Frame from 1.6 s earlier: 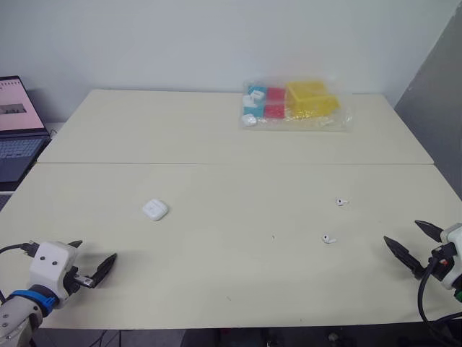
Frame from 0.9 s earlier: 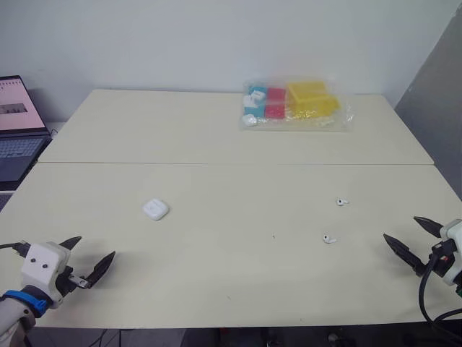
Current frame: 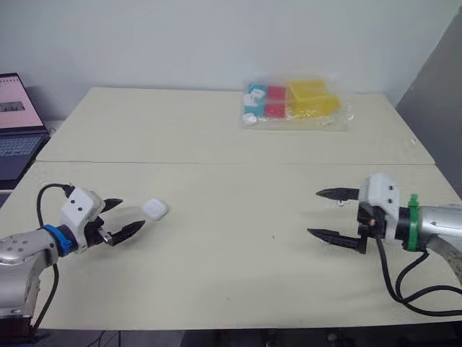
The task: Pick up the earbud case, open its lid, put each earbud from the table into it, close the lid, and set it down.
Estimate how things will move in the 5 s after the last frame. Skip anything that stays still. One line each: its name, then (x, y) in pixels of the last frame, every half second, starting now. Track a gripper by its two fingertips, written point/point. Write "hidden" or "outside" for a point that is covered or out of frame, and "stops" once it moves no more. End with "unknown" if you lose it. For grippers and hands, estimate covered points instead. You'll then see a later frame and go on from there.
white earbud case: (155, 210) (155, 210) (166, 209) (191, 208) (217, 206) (244, 198) (253, 195) (255, 194) (256, 193) (263, 196) (277, 208)
left gripper: (123, 200)/(145, 220) (139, 202)/(160, 221) (160, 201)/(178, 221) (188, 198)/(202, 220) (215, 195)/(225, 218) (243, 184)/(250, 212) (254, 180)/(256, 210) (257, 179)/(258, 210) (254, 178)/(259, 214) (246, 184)/(254, 222) (244, 198)/(254, 230)
right gripper: (315, 193)/(307, 229) (306, 199)/(300, 237) (301, 202)/(296, 240) (302, 199)/(295, 235) (304, 196)/(295, 230) (282, 198)/(273, 222) (258, 200)/(251, 216) (253, 201)/(247, 209) (253, 201)/(248, 207) (261, 201)/(256, 209) (279, 205)/(276, 219)

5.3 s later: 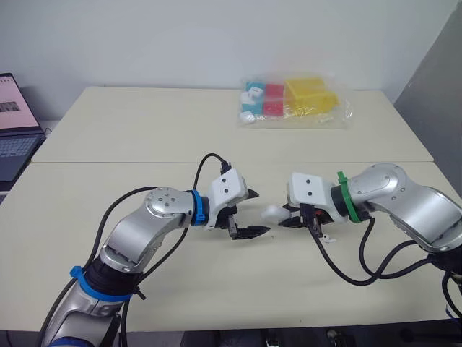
white earbud case: (276, 215) (273, 215) (272, 217) (272, 220) (270, 220) (268, 220) (268, 221) (265, 217) (267, 207) stops
left gripper: (259, 195)/(271, 228) (263, 201)/(272, 229) (265, 208)/(272, 228) (266, 213)/(271, 228) (269, 210)/(273, 228) (271, 210)/(274, 228) (268, 213)/(273, 228) (264, 210)/(271, 225) (265, 200)/(274, 214) (266, 197)/(274, 211) (266, 202)/(274, 215)
right gripper: (279, 209)/(277, 224) (276, 209)/(275, 225) (275, 211)/(274, 226) (276, 213)/(275, 229) (274, 213)/(273, 229) (272, 213)/(272, 229) (276, 211)/(276, 232) (283, 196)/(289, 236) (276, 172)/(275, 215) (271, 166)/(269, 209) (268, 154)/(265, 197)

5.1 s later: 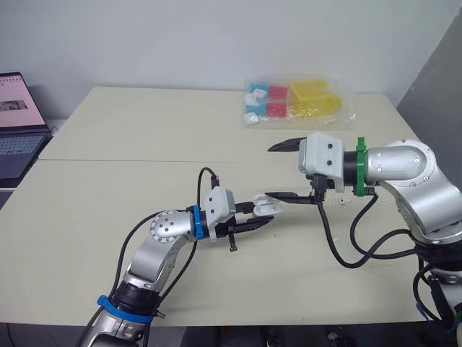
white earbud case: (267, 206) (260, 205) (263, 205) (264, 205) (264, 206) (264, 209) (264, 211) stops
white earbud: (342, 202) hidden (342, 202) (342, 202) (344, 203) (353, 214) (369, 235) (374, 242) (375, 243) (374, 243) (370, 238)
left gripper: (266, 203)/(274, 216) (259, 202)/(268, 214) (262, 202)/(271, 215) (263, 203)/(272, 215) (263, 204)/(272, 216) (263, 206)/(272, 218) (262, 208)/(271, 221) stops
right gripper: (267, 150)/(264, 194) (319, 158)/(314, 196) (337, 185)/(338, 215) (340, 190)/(342, 214) (339, 199)/(341, 210) (348, 211)/(350, 220) (364, 230)/(366, 240) (361, 225)/(367, 250) (362, 226)/(369, 253) (367, 236)/(370, 250) (363, 234)/(366, 243)

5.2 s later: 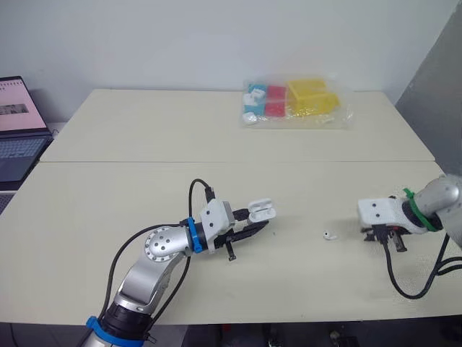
white earbud case: (261, 212) (261, 196) (259, 183) (258, 182) (259, 182) (259, 183) (258, 184) (261, 192) (261, 196) stops
white earbud: (367, 235) (312, 196) (267, 168) (264, 178) (265, 180) (266, 182) (266, 185) (268, 192) (268, 196) stops
left gripper: (261, 208)/(269, 221) (260, 194)/(270, 206) (260, 183)/(270, 193) (259, 181)/(269, 192) (259, 182)/(269, 193) (259, 183)/(270, 193) (258, 184)/(268, 194) (260, 191)/(270, 202) (260, 194)/(270, 206) stops
right gripper: (361, 231)/(364, 240) (308, 190)/(306, 199) (266, 160)/(260, 169) (265, 170)/(259, 178) (266, 173)/(260, 181) (269, 174)/(261, 187) (288, 176)/(274, 204) (328, 209)/(324, 237) (327, 217)/(326, 244) (325, 223)/(325, 243) (333, 236)/(333, 246)

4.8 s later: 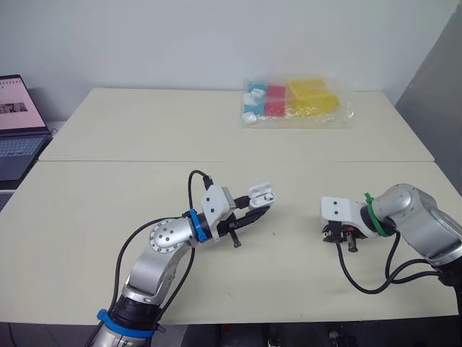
white earbud case: (261, 197) (261, 202) (260, 205) (260, 208) (263, 209) (262, 208) (261, 208) (259, 198) (256, 185) (255, 179) (256, 177)
white earbud: (269, 197) (269, 202) (268, 205) (268, 208) (271, 209) (270, 208) (269, 208) (266, 198) hidden hidden hidden
white earbud: (328, 234) (354, 249) (369, 251) (382, 252) (382, 252) (380, 251) (372, 244) (323, 207) (270, 175) (254, 171) (252, 176)
left gripper: (261, 194)/(270, 206) (260, 200)/(269, 211) (259, 203)/(268, 214) (259, 206)/(269, 217) (262, 207)/(271, 218) (261, 206)/(271, 218) (261, 206)/(270, 217) (258, 196)/(268, 207) (255, 182)/(266, 193) (255, 177)/(265, 188) (256, 176)/(266, 187)
right gripper: (323, 231)/(323, 240) (348, 244)/(349, 254) (363, 244)/(365, 257) (375, 242)/(378, 260) (375, 235)/(380, 261) (371, 236)/(378, 261) (366, 236)/(370, 250) (320, 202)/(318, 212) (270, 169)/(264, 178) (255, 165)/(248, 174) (253, 171)/(246, 179)

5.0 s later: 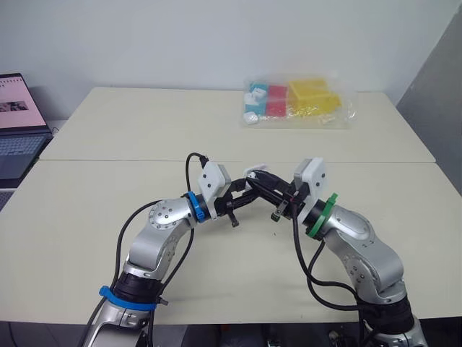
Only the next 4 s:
white earbud case: (256, 177) (256, 177) (256, 177) (258, 179) (262, 186) (264, 196) (262, 202) (266, 207) (258, 213)
white earbud: hidden hidden (263, 176) (266, 179) (270, 186) (272, 194) hidden hidden hidden
white earbud: (252, 176) (252, 177) (253, 178) (254, 181) (258, 189) (260, 196) hidden hidden hidden
left gripper: (256, 176)/(266, 187) (256, 176)/(266, 187) (256, 176)/(266, 186) (257, 177)/(267, 188) (260, 183)/(270, 195) (262, 191)/(272, 204) (261, 194)/(270, 207) (269, 205)/(274, 213) (265, 209)/(271, 220)
right gripper: (253, 171)/(246, 179) (257, 169)/(246, 181) (262, 167)/(246, 183) (273, 152)/(260, 169) (273, 151)/(266, 161) (260, 174)/(258, 178) (263, 187)/(261, 192) (292, 187)/(291, 190) (292, 213)/(290, 216)

